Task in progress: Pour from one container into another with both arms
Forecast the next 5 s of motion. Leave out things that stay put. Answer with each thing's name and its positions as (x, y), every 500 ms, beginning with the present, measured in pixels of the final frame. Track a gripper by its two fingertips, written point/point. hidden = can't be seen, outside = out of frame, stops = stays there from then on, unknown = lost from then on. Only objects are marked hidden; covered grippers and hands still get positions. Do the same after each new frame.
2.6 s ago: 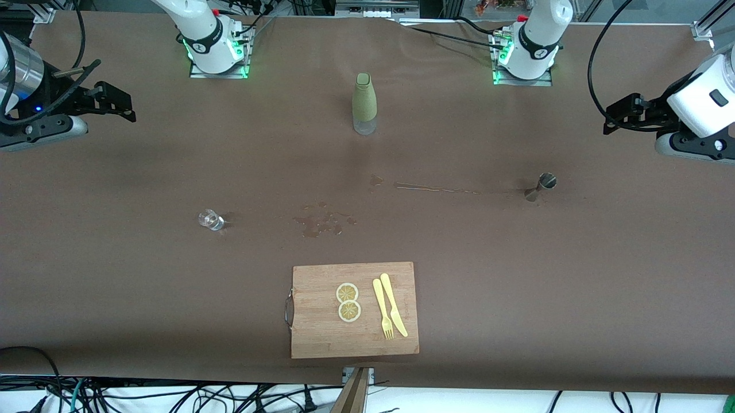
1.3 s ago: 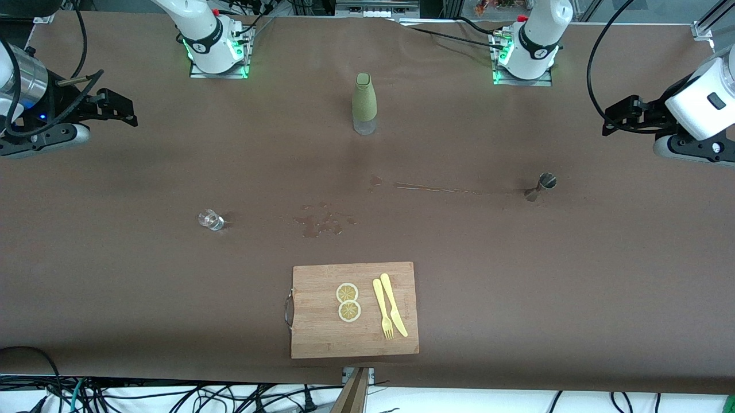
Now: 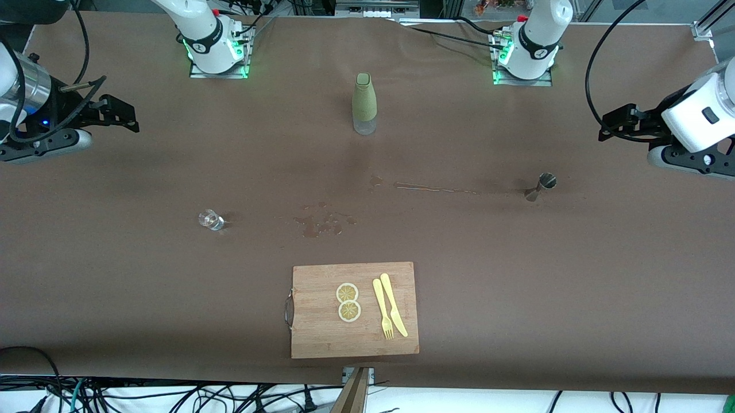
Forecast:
robot's left gripper: (601, 137)/(647, 147) (621, 139)/(664, 154) (644, 128)/(674, 152) (648, 130)/(661, 164) (633, 150)/(632, 186) (596, 162)/(589, 194) (573, 168)/(569, 197) (561, 173)/(562, 202) (551, 177)/(553, 205) (541, 179)/(542, 207) (537, 179)/(537, 206)
robot's right gripper: (91, 139)/(134, 129) (86, 140)/(130, 130) (81, 140)/(126, 131) (97, 147)/(136, 124) (106, 170)/(125, 131) (118, 191)/(126, 151) (133, 207)/(135, 172) (166, 219)/(168, 187) (175, 234)/(178, 203) (196, 242)/(199, 212) (207, 241)/(209, 212)

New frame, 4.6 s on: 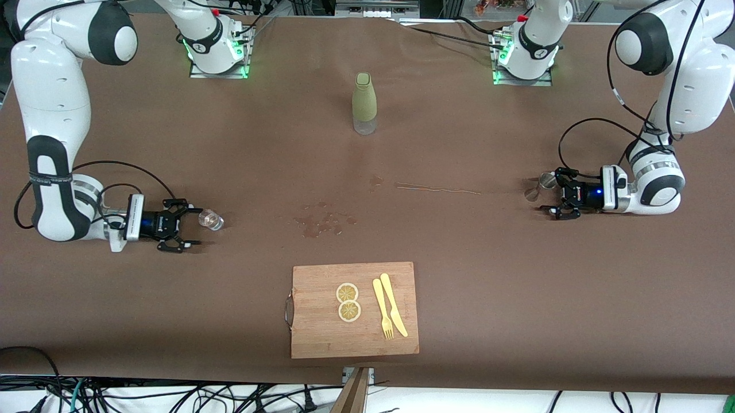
small clear glass: (211, 220) (211, 220) (211, 220) (212, 221) (212, 222) (211, 223) (210, 224) (210, 222) (215, 216) (235, 211) (264, 214)
metal jigger: (541, 187) (541, 187) (541, 187) (541, 187) (541, 187) (541, 187) (541, 187) (541, 186) (540, 185) (528, 188) (483, 199)
robot's left gripper: (540, 179)/(540, 207) (537, 179)/(537, 206) (535, 175)/(535, 202) (536, 173)/(536, 199) (536, 173)/(536, 199) (534, 177)/(534, 194) (534, 178)/(534, 194) (533, 183)/(533, 191) (533, 184)/(533, 190) (530, 187)/(530, 193) (478, 199)/(478, 206)
robot's right gripper: (200, 241)/(203, 212) (210, 241)/(211, 212) (218, 240)/(219, 212) (225, 239)/(226, 211) (229, 233)/(230, 217) (230, 228)/(230, 222) (231, 228)/(231, 221) (232, 229)/(232, 222) (240, 221)/(241, 212) (259, 218)/(260, 208) (286, 222)/(287, 213)

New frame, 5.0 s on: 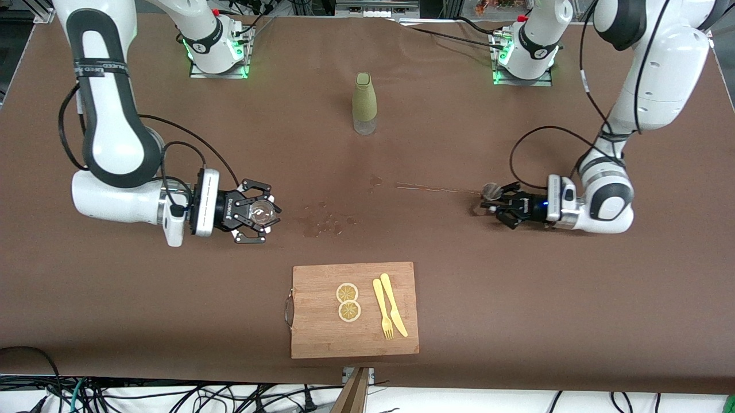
small clear glass: (263, 213) (285, 217) (303, 219) (315, 217) (320, 211) (321, 198) (322, 196) stops
metal jigger: (486, 198) (427, 203) (384, 205) (360, 208) (347, 212) (341, 212) stops
robot's left gripper: (482, 198)/(481, 205) (415, 208)/(415, 215) (376, 205)/(376, 212) (353, 208)/(353, 214) (343, 213)/(343, 220) (338, 212)/(338, 219) stops
robot's right gripper: (285, 222)/(286, 212) (307, 227)/(309, 218) (318, 228)/(320, 219) (336, 230)/(338, 222) (332, 221)/(335, 214) (333, 207)/(335, 199) stops

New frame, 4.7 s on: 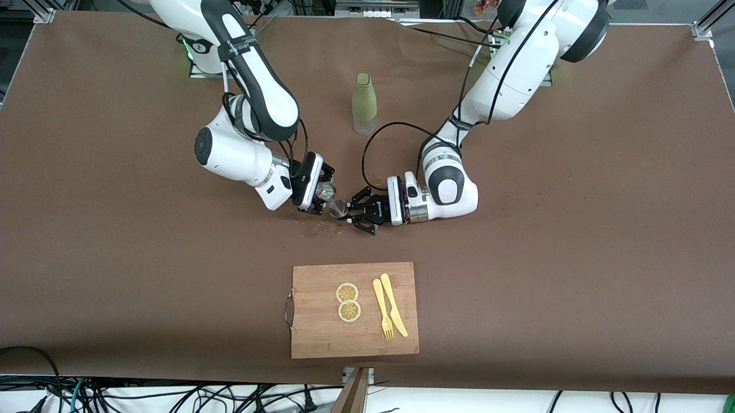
small clear glass: (325, 192) (320, 193) (322, 194) (324, 195) (326, 195) (326, 198) (324, 205) (302, 215) (265, 217) (227, 219) (190, 220)
metal jigger: (339, 212) (339, 212) (339, 212) (339, 212) (339, 212) (339, 212) (339, 212) (347, 218) (395, 210) (445, 202) (496, 194)
robot's left gripper: (336, 213)/(337, 220) (336, 213)/(337, 220) (336, 213)/(337, 220) (336, 213)/(337, 220) (336, 213)/(337, 220) (336, 213)/(337, 220) (336, 213)/(337, 220) (344, 219)/(345, 226) (370, 215)/(370, 222) (430, 206)/(429, 213) (492, 193)/(491, 199)
robot's right gripper: (334, 200)/(336, 193) (329, 202)/(331, 195) (328, 203)/(330, 196) (330, 203)/(333, 196) (331, 204)/(334, 196) (331, 205)/(334, 197) (333, 218)/(336, 210) (316, 231)/(321, 223) (272, 242)/(277, 234) (220, 237)/(223, 228) (209, 230)/(210, 221)

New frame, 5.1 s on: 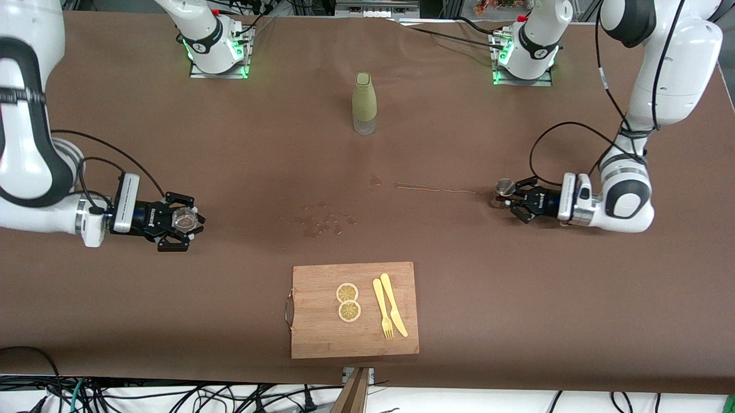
small clear glass: (186, 220) (192, 226) (204, 231) stops
metal jigger: (501, 193) (535, 186) (551, 186) stops
robot's left gripper: (497, 192)/(496, 198) (529, 186)/(528, 192) (546, 185)/(545, 191) (550, 185)/(549, 192) (547, 187)/(546, 193) (545, 183)/(544, 195) (572, 183)/(566, 210) (608, 183)/(600, 213) (619, 177)/(619, 207) (615, 167)/(626, 193) (594, 152)/(622, 172)
robot's right gripper: (209, 230)/(210, 222) (213, 234)/(213, 226) (222, 239)/(224, 231) (223, 241)/(225, 232) (222, 241)/(224, 231) (224, 242)/(227, 230) (222, 242)/(225, 226) (220, 240)/(224, 222) (215, 246)/(221, 217) (203, 242)/(207, 214) (177, 240)/(177, 210)

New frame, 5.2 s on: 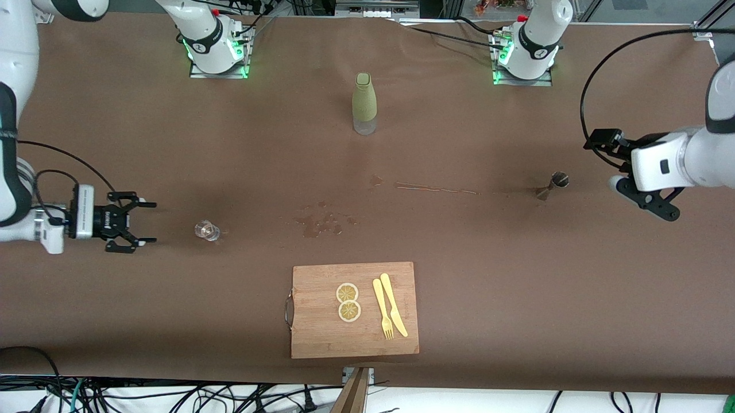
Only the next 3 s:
robot's left gripper: (587, 145)/(621, 166) (613, 146)/(654, 168) (632, 131)/(681, 139) (616, 133)/(664, 136) (611, 134)/(659, 138) (617, 135)/(665, 138) (616, 136)/(665, 140)
robot's right gripper: (154, 239)/(154, 206) (112, 223)/(117, 185) (49, 171)/(75, 132) (41, 117)/(83, 87) (47, 104)/(97, 87) (48, 103)/(98, 95) (51, 100)/(100, 94)

